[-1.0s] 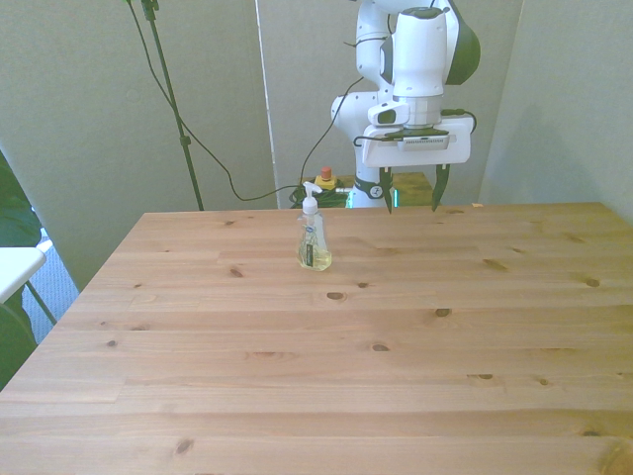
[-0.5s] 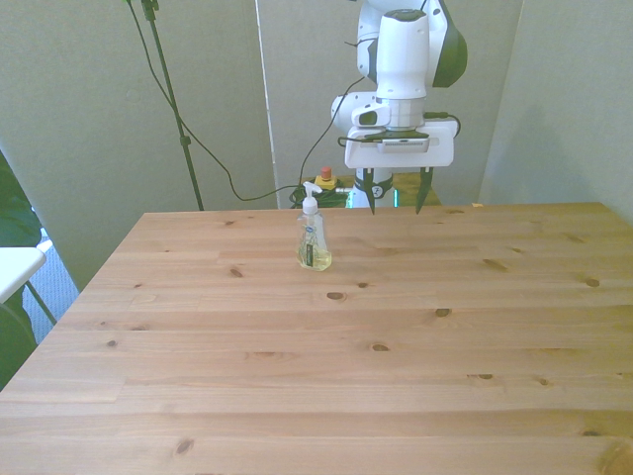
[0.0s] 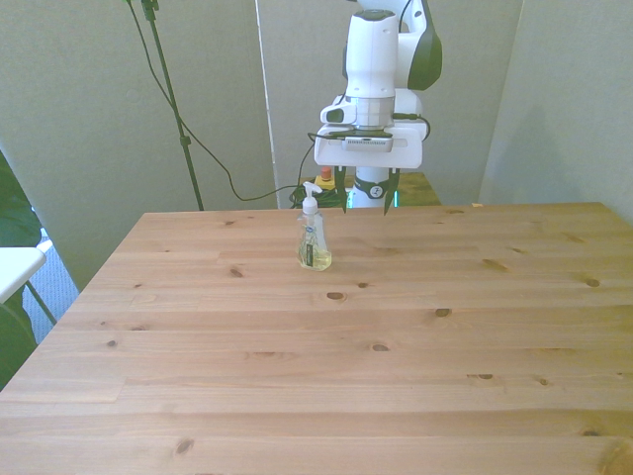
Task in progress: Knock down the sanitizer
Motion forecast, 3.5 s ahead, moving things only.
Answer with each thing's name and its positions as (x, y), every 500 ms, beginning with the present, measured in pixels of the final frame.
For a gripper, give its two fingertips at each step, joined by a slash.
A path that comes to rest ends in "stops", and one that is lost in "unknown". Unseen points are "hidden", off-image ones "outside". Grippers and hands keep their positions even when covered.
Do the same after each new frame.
clear sanitizer pump bottle: (314, 236) (314, 236) (300, 245) (286, 254) (263, 281) stops
gripper: (346, 207)/(386, 209) (338, 218)/(361, 220) (329, 223)/(338, 224) (316, 233)/(316, 233) (282, 240)/(282, 240) (266, 248)/(266, 248) (262, 245)/(262, 245) (274, 227)/(289, 230)

